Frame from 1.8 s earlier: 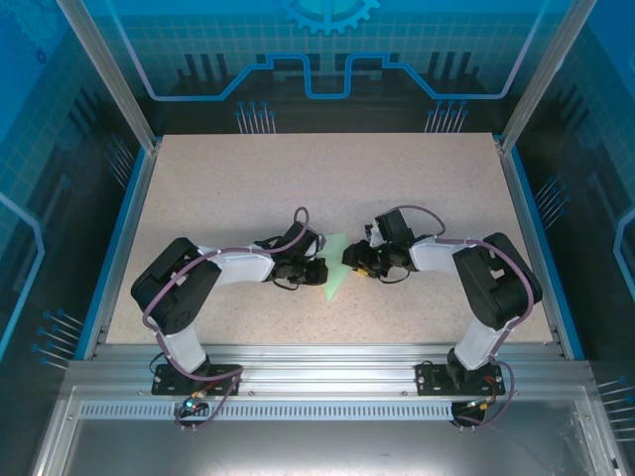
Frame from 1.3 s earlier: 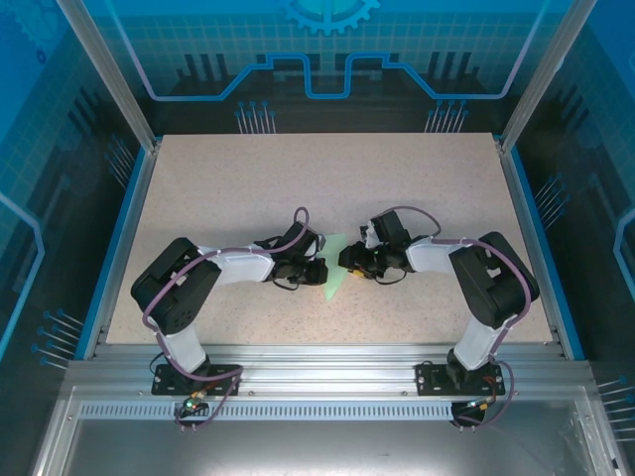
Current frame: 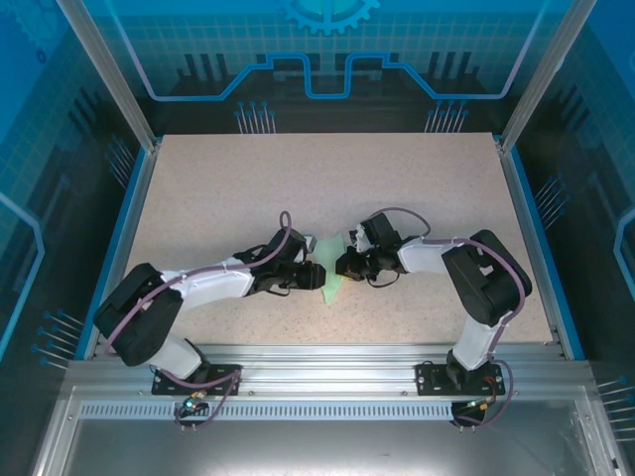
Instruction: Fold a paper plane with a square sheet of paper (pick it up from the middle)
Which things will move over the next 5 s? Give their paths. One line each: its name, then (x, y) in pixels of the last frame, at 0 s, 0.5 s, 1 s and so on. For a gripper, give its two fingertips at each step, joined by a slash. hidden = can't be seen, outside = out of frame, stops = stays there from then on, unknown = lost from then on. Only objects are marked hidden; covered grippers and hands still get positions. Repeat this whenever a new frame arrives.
robot's left gripper: (312, 278)/(323, 279) (316, 292)/(328, 294) (329, 292)/(342, 296) (324, 292)/(336, 295) (325, 289)/(334, 291) (327, 289)/(329, 290) (326, 290)/(327, 291) (328, 291)/(328, 291) (326, 291)/(326, 291) (321, 291)/(322, 291) (318, 297)/(319, 297)
robot's right gripper: (335, 273)/(336, 273) (339, 270)/(341, 271) (341, 272)/(343, 274) (339, 272)/(342, 273) (336, 269)/(340, 271) (335, 267)/(341, 270) (348, 254)/(361, 261) (359, 256)/(374, 264) (358, 262)/(370, 268) (344, 263)/(353, 266) (337, 269)/(344, 271)

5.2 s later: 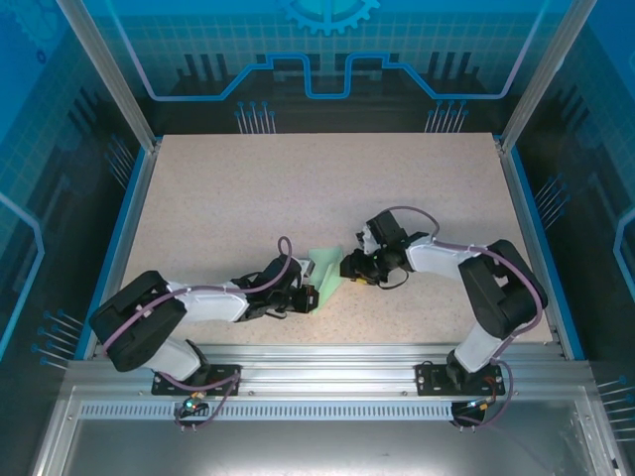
robot's right gripper: (341, 275)/(351, 279) (345, 281)/(353, 283) (326, 272)/(338, 274) (321, 276)/(332, 278) (323, 278)/(331, 279) (321, 277)/(329, 279) (322, 273)/(332, 274) (322, 281)/(331, 282) stops

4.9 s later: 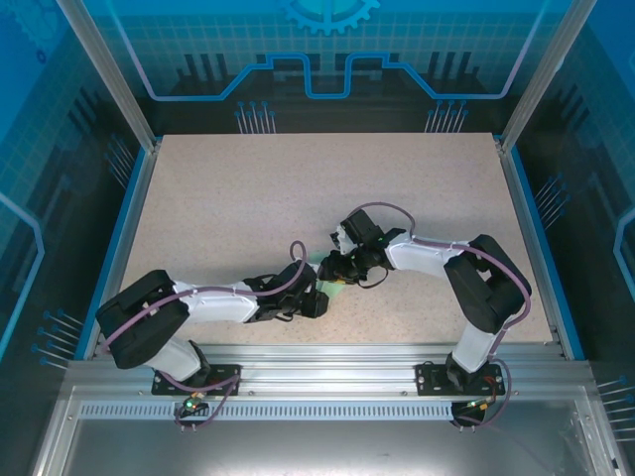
robot's left gripper: (315, 302)/(324, 304) (318, 302)/(321, 302) (317, 301)/(319, 302) (317, 301)/(319, 301) (315, 301)/(320, 301) (311, 302)/(318, 302) (312, 304)/(313, 304) (311, 304)/(312, 304) (310, 304)/(311, 303) (304, 302)/(311, 301) (303, 297)/(311, 296)
robot's right gripper: (320, 278)/(329, 280) (320, 279)/(329, 280) (327, 276)/(334, 278) (322, 283)/(324, 283) (316, 281)/(319, 281) (315, 279)/(318, 280) (313, 277)/(316, 278) (318, 265)/(323, 266) (313, 279)/(317, 280) stops

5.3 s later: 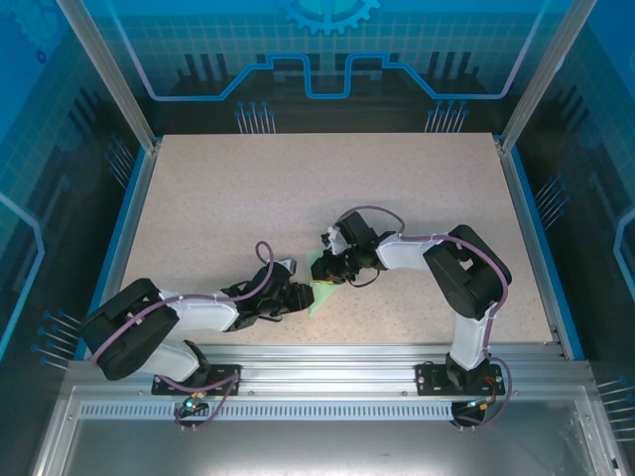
robot's left gripper: (304, 297)/(312, 295) (310, 295)/(313, 294) (311, 293)/(312, 293) (312, 293)/(312, 293) (312, 293)/(312, 293) (306, 295)/(313, 293) (303, 293)/(307, 292) (315, 293)/(318, 293) (316, 300)/(319, 299) (321, 307)/(324, 306) (321, 314)/(324, 314)

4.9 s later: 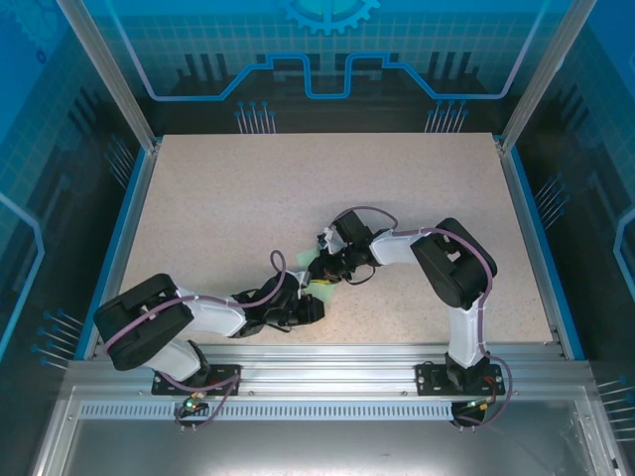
light green folded paper: (317, 279) (317, 279) (317, 279) (317, 278) (317, 278) (317, 278) (315, 278) (314, 279) (313, 280) (312, 282) (310, 289)
robot's left gripper: (321, 314)/(324, 313) (304, 323)/(306, 323) (297, 305)/(301, 304) (319, 293)/(323, 292) (323, 302)/(325, 302) (322, 302)/(324, 302) (323, 302)/(324, 301) (323, 302)/(323, 302) (323, 302)/(323, 302) (317, 309)/(319, 309) (298, 318)/(302, 319)
robot's right gripper: (309, 279)/(312, 280) (309, 279)/(312, 280) (309, 279)/(312, 280) (309, 279)/(312, 280) (309, 278)/(312, 279) (321, 251)/(325, 252) (313, 273)/(317, 274) (309, 270)/(313, 272) (306, 249)/(310, 250) (322, 240)/(327, 241) (324, 263)/(328, 264)

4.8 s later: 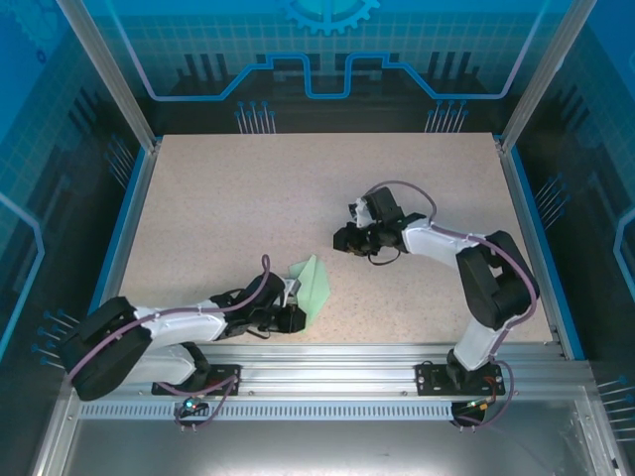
robot's left gripper: (303, 322)/(305, 322) (285, 311)/(290, 311) (297, 302)/(304, 301) (309, 308)/(316, 308) (305, 318)/(311, 317) (301, 322)/(307, 322) (301, 323)/(305, 322) (301, 323)/(305, 322) (301, 323)/(305, 323) (302, 322)/(306, 322) (299, 298)/(308, 296)
robot's right gripper: (333, 247)/(338, 248) (315, 271)/(319, 272) (304, 277)/(308, 278) (303, 280)/(307, 281) (303, 280)/(307, 281) (303, 280)/(307, 281) (305, 264)/(310, 265) (302, 285)/(306, 285) (308, 265)/(312, 266) (313, 253)/(320, 255) (325, 282)/(338, 285)

